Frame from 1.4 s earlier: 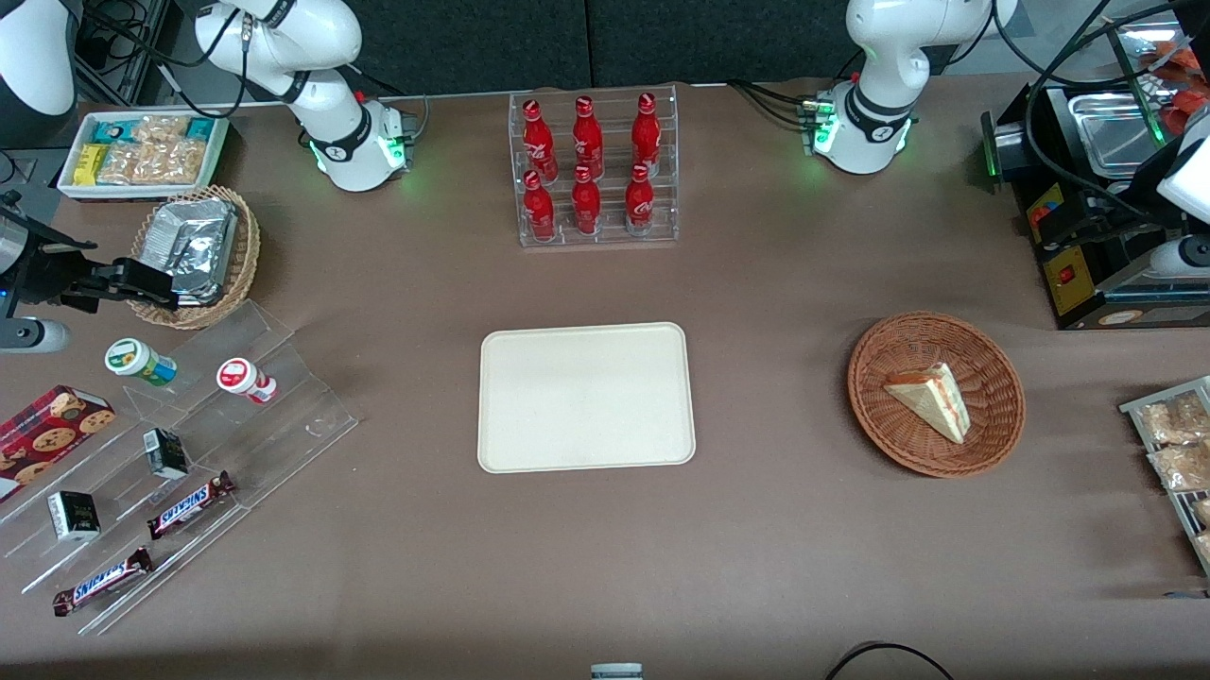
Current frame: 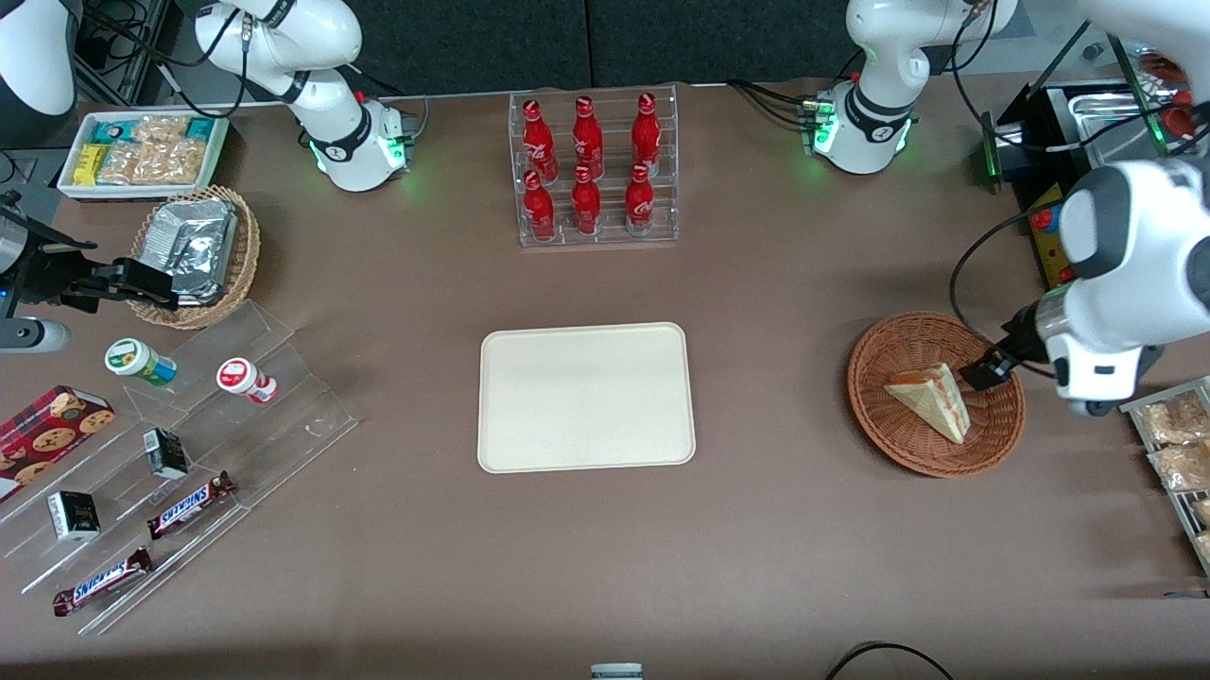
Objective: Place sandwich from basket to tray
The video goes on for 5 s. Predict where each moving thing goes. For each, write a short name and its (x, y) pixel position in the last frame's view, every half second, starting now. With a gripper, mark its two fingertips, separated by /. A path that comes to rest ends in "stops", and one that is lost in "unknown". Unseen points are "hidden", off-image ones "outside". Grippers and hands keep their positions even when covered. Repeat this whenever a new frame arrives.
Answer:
triangular sandwich: (932, 400) (932, 400) (932, 400) (932, 400) (941, 391) (928, 383) (817, 381) (705, 379) (608, 380) (603, 397) (604, 400)
gripper: (967, 373)/(1006, 332) (939, 399)/(969, 356) (920, 401)/(949, 361) (913, 409)/(936, 375) (940, 399)/(948, 386) (907, 362)/(916, 352) (761, 316)/(772, 309) (649, 314)/(661, 312) (604, 359)/(614, 358) (601, 383)/(610, 381) (600, 388)/(610, 386)

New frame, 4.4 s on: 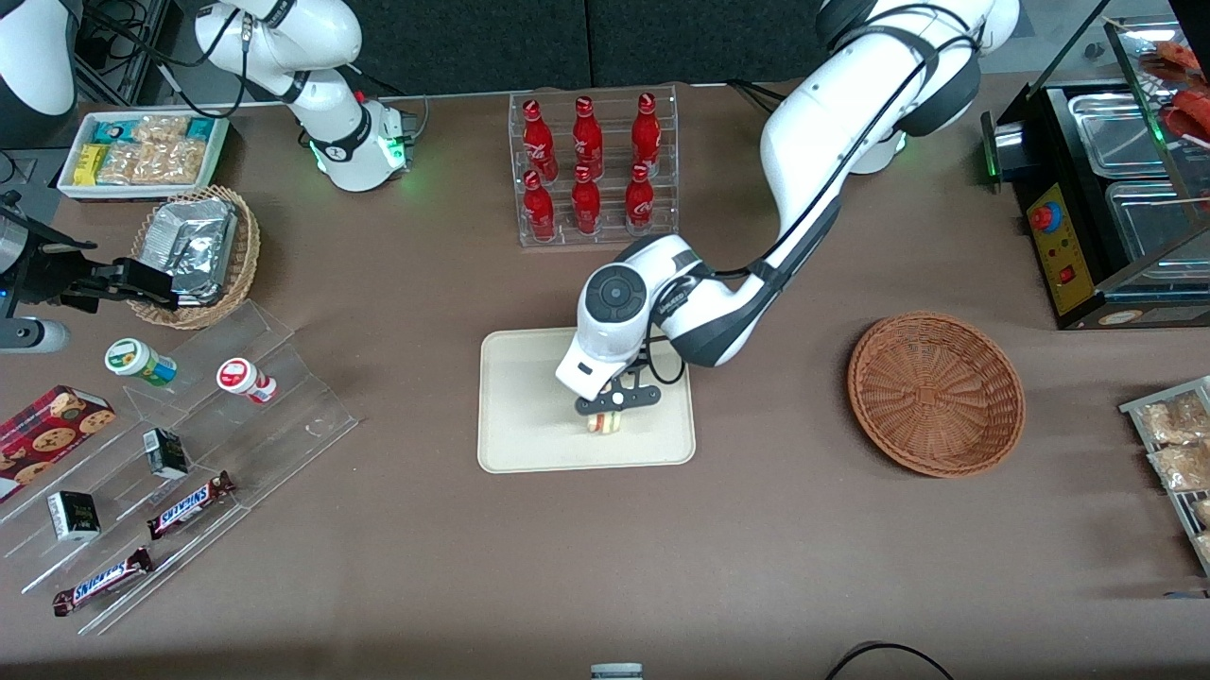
gripper: (600, 380)/(610, 378) (601, 389)/(610, 386) (593, 392)/(623, 384) (623, 393)/(677, 379) (728, 388)/(789, 378) (884, 362)/(948, 357) (990, 318)/(1062, 311) (1010, 310)/(1084, 301) (1011, 311)/(1085, 302) (1010, 311)/(1084, 303) (1024, 294)/(1101, 287)

